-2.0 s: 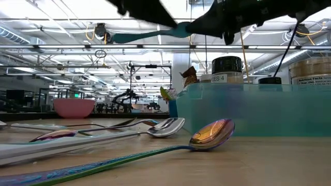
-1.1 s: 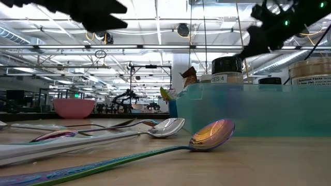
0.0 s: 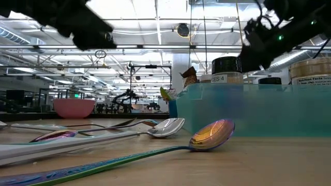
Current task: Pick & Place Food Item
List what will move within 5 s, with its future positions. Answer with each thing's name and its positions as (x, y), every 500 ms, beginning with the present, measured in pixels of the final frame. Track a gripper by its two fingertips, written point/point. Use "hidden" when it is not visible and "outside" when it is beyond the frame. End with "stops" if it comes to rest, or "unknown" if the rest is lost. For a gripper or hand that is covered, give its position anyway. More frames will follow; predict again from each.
dark metal spoon: (101, 125) (101, 125) (102, 125) (113, 100) (129, 61) (131, 39) (129, 38) (128, 40) (128, 42) (138, 40) (181, 48)
robot's left gripper: (118, 45)/(113, 28) (96, 114)/(83, 120) (88, 141)/(82, 143) (97, 126)/(97, 126) (140, 57)/(140, 57) (143, 37)/(143, 37) (142, 36)/(142, 36) (141, 37)/(141, 37) (142, 39)/(142, 40) (141, 31)/(142, 33) (120, 45)/(121, 47)
robot's right gripper: (227, 69)/(231, 72) (220, 26)/(221, 34) (221, 24)/(221, 32) (220, 22)/(221, 30) (214, 13)/(212, 25) (177, 19)/(180, 30) (158, 34)/(162, 44) (157, 26)/(161, 39) (159, 35)/(160, 38) (165, 29)/(165, 29) (212, 44)/(212, 44)

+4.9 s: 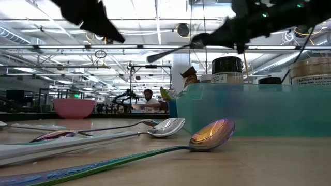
spoon with white and teal handle: (29, 127) (29, 127) (29, 127) (29, 127) (29, 127) (22, 123) (10, 117) (53, 93) (95, 69) (138, 44) (141, 42)
robot's left gripper: (125, 39)/(126, 40) (103, 55)/(104, 53) (106, 53)/(107, 48) (107, 55)/(107, 50) (34, 101)/(16, 94) outside outside (11, 101)/(11, 101) (79, 41)/(79, 41) (99, 42)/(99, 42) (103, 37)/(103, 37)
robot's right gripper: (203, 41)/(203, 41) (236, 61)/(236, 61) (235, 83)/(235, 83) (228, 84)/(231, 85) (221, 62)/(225, 68) (222, 61)/(225, 67) (221, 60)/(224, 66) (218, 29)/(218, 39) (187, 3)/(186, 17) (147, 31)/(150, 45) (147, 54)/(149, 60)

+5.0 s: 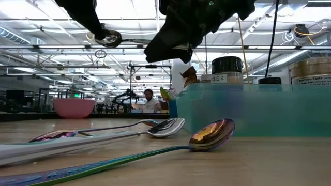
spoon with white and teal handle: (141, 42) (147, 31) (156, 12) (157, 6) (158, 2) hidden hidden hidden (117, 25) (127, 33) (131, 35)
robot's left gripper: (103, 37)/(103, 37) (120, 23)/(120, 23) outside outside outside outside outside outside (134, 11)/(134, 10) (140, 33)/(140, 32) (143, 29)/(142, 28)
robot's right gripper: (147, 54)/(149, 60) (148, 54)/(149, 55) (136, 29)/(136, 29) (136, 21)/(136, 21) outside outside outside outside outside outside outside

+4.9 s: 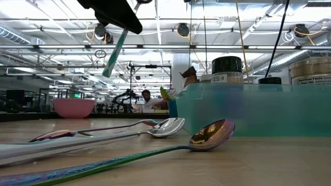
spoon with white and teal handle: (126, 32) (151, 47) (164, 40) hidden hidden hidden hidden hidden hidden hidden hidden
robot's left gripper: (143, 29)/(142, 28) (144, 4)/outside (122, 0)/outside (120, 12)/(121, 8) (127, 21)/(128, 16) (123, 40)/(123, 33) (124, 110)/(122, 110) (119, 127)/(117, 126) (123, 123)/(122, 122) (136, 110)/(137, 107) (136, 105)/(138, 101)
robot's right gripper: outside (159, 6)/(159, 6) (192, 27)/(192, 27) (226, 62)/(226, 62) (226, 73)/(229, 74) (225, 38)/(228, 46) (229, 25)/(230, 34) stops

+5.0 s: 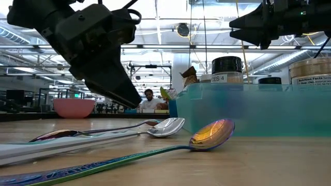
slim iridescent spoon: (121, 128) (121, 128) (119, 128) (113, 126) (118, 76) (126, 37) (133, 37) (140, 36) hidden hidden hidden
robot's left gripper: (136, 105)/(138, 101) (117, 117)/(116, 114) (107, 142)/(105, 148) (96, 148)/(96, 148) (104, 80)/(103, 80) (139, 32)/(139, 32) (146, 40)/(147, 40) (146, 38)/(146, 38) (149, 37)/(150, 40) (148, 40)/(154, 45) (152, 49)/(159, 51)
robot's right gripper: (229, 25)/(230, 34) (229, 25)/(230, 34) (229, 25)/(230, 34) (229, 25)/(230, 34) (229, 24)/(230, 34) (219, 16)/(219, 31) (182, 17)/(183, 35) (173, 20)/(173, 33) (175, 25)/(175, 25) (214, 37)/(214, 37) (232, 67)/(232, 67)

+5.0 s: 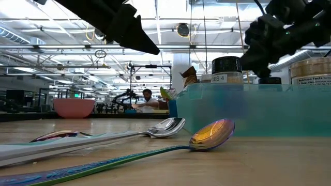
spoon with white and teal handle: (89, 142) (89, 142) (89, 142) (90, 142) (90, 143) (90, 143) (90, 143) (76, 136) (61, 132) (64, 132) (67, 133)
purple iridescent spoon: (76, 136) (76, 136) (76, 136) (76, 136) (77, 137) (77, 137) (77, 137) (35, 131) (34, 130) stops
ornate iridescent spoon: (124, 158) (124, 158) (124, 158) (124, 158) (124, 158) (124, 158) (124, 158) (136, 157) stops
robot's left gripper: (152, 49)/(159, 51) (153, 54)/(160, 55) (153, 61)/(157, 58) (123, 122)/(114, 114) (109, 136)/(91, 139) (150, 86)/(107, 84) (171, 105)/(99, 103) (129, 155)/(115, 159) (118, 86)/(117, 86) (48, 128)/(41, 127) (35, 140)/(22, 144)
robot's right gripper: (232, 67)/(232, 67) (219, 81)/(220, 82) (217, 36)/(216, 46) outside/(227, 8) outside/(229, 6) outside/(227, 8) outside/(225, 12) stops

